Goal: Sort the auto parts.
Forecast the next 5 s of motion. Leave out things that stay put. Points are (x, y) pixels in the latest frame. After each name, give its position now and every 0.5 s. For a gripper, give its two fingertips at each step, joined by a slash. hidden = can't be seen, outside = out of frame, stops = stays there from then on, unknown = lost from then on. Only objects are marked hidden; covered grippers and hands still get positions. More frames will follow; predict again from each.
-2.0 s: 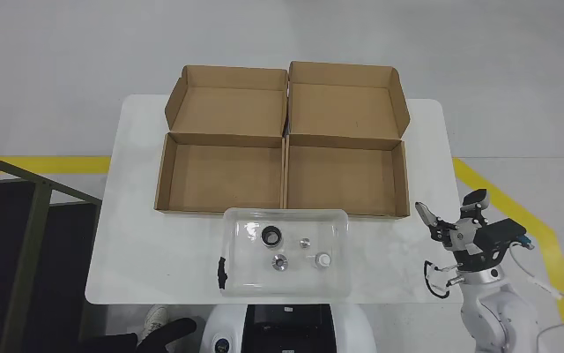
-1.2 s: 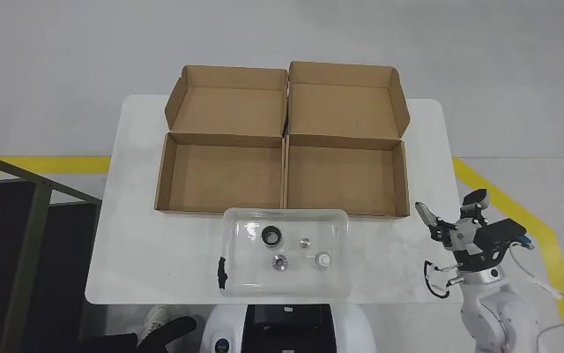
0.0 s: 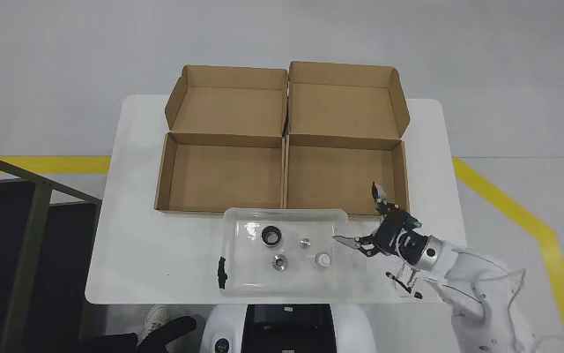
small white plastic bottle: (323, 260) (323, 260) (323, 260) (323, 260) (323, 260) (323, 260) hidden hidden hidden hidden (298, 229)
robot's right gripper: (334, 240)/(368, 185) (309, 276)/(330, 210) (309, 275)/(330, 210) (315, 292)/(323, 223) (321, 294)/(324, 228) (320, 288)/(321, 233) (319, 280)/(319, 242) (320, 276)/(320, 243) (318, 269)/(317, 252) (317, 265)/(317, 247) (300, 245)/(302, 225)

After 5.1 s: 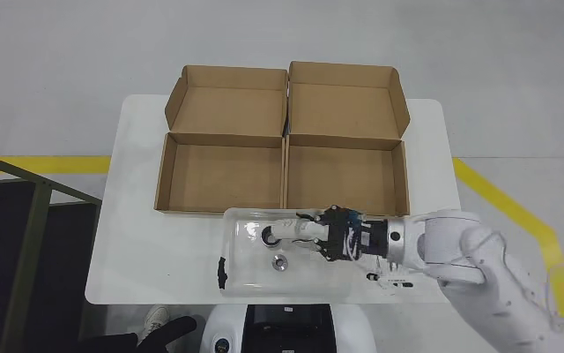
small white plastic bottle: (298, 229) (291, 176) (300, 158) (291, 168) (288, 173) (305, 165) (310, 163) (306, 164) (305, 166) hidden hidden
robot's right gripper: (294, 239)/(297, 218) (287, 185)/(293, 163) (294, 170)/(303, 143) (286, 180)/(294, 154) (281, 183)/(287, 164) (303, 167)/(311, 152) (301, 165)/(309, 154) (300, 163)/(307, 153) (295, 172)/(309, 153) (289, 179)/(317, 134) (275, 222)/(294, 157)

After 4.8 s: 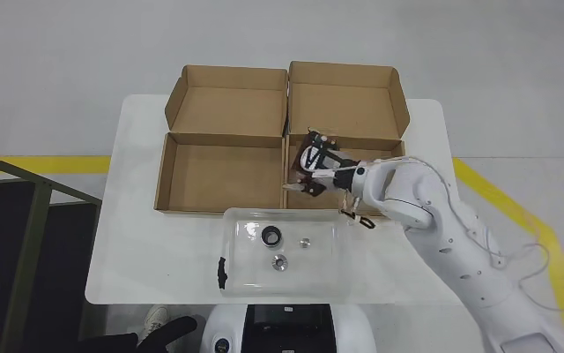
small silver metal fitting: (305, 243) hidden hidden hidden hidden hidden hidden hidden (285, 236) (279, 214) (283, 202)
robot's right gripper: (283, 190)/(309, 134) (273, 266)/(281, 197) (285, 289)/(287, 222) (300, 281)/(303, 221) (302, 269)/(306, 219) (301, 257)/(304, 228) (302, 246)/(302, 239) (295, 249)/(295, 242) (279, 239)/(281, 230) (272, 220)/(274, 210) (282, 208)/(286, 196)

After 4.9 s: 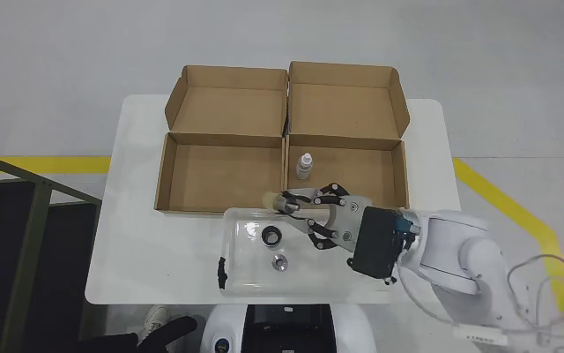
small silver metal fitting: (280, 203) (292, 197) (315, 188) (330, 180) (331, 177) (328, 176) (326, 175) (325, 176) hidden (325, 176) (325, 176)
robot's right gripper: (278, 209)/(281, 197) (294, 206)/(297, 194) (309, 191)/(313, 183) (328, 182)/(332, 175) (322, 177)/(325, 172) (322, 175)/(325, 171) (322, 176)/(325, 171) (314, 187)/(335, 154) (303, 211)/(323, 156) (287, 269)/(297, 203) (268, 285)/(272, 220)

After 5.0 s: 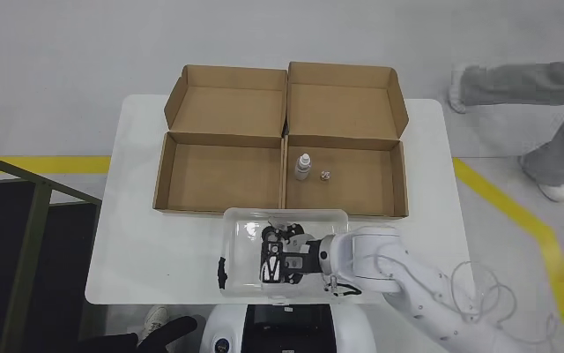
dark hollow metal cylinder: (271, 236) hidden hidden hidden hidden (261, 235) (255, 231) (262, 214) (270, 197) (269, 187) (251, 185)
robot's right gripper: (268, 285)/(272, 220) (264, 278)/(269, 217) (264, 263)/(269, 222) (266, 251)/(271, 222) (265, 249)/(269, 225) (260, 250)/(264, 226) (248, 250)/(251, 222) (243, 229)/(248, 196) (259, 210)/(267, 174) (266, 206)/(275, 168) (240, 205)/(248, 172)

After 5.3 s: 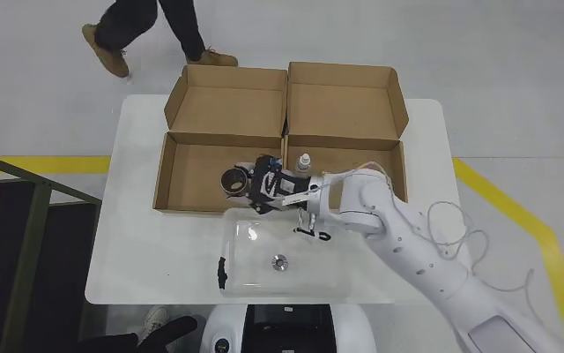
dark hollow metal cylinder: (234, 183) (231, 170) (227, 170) (223, 173) (223, 175) (232, 181) stops
robot's right gripper: (229, 199)/(237, 170) (226, 185)/(234, 161) (221, 182)/(230, 161) (216, 190)/(224, 169) (218, 191)/(227, 164) (207, 197)/(220, 145) (208, 227)/(220, 162) (255, 260)/(261, 193) (278, 280)/(282, 216) (282, 287)/(283, 226) (282, 283)/(281, 234)

